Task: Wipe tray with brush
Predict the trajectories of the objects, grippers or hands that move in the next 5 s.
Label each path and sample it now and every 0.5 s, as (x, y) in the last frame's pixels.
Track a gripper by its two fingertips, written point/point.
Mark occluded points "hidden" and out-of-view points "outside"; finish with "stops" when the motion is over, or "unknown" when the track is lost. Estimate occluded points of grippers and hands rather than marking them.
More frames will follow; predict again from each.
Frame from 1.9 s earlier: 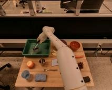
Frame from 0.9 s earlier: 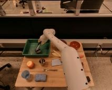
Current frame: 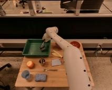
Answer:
black-handled dish brush: (43, 45) (41, 44) (38, 43) (36, 45) (36, 47) (40, 46) (41, 45) (40, 44) (38, 44) (37, 45) (38, 46)
robot's right gripper: (44, 40)/(43, 40) (42, 39)/(41, 39) (39, 39)/(38, 39) (36, 41)/(36, 41) (36, 43)/(36, 42) (40, 42)/(39, 42) (42, 41)/(42, 41) (40, 40)/(40, 39) (37, 40)/(37, 40) (37, 42)/(36, 41) (38, 43)/(37, 43)

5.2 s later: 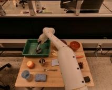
black-handled dish brush: (39, 47) (41, 46) (42, 45) (40, 44) (38, 44) (37, 45) (37, 46) (39, 46) (37, 45) (34, 46) (33, 46)
robot's right gripper: (39, 43)/(39, 42) (41, 42)/(40, 41) (42, 40)/(42, 40) (42, 40)/(42, 39) (37, 39)/(37, 39) (36, 41)/(35, 40) (37, 42)/(36, 42) (39, 42)/(39, 41) (37, 41)/(37, 41) (36, 42)/(35, 42) (35, 44)/(32, 41)

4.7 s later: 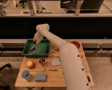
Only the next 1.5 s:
black-handled dish brush: (34, 46) (33, 46) (35, 46) (38, 46)
robot's right gripper: (35, 43)/(34, 42) (36, 44)/(32, 40) (39, 44)/(32, 36) (40, 44)/(33, 36)

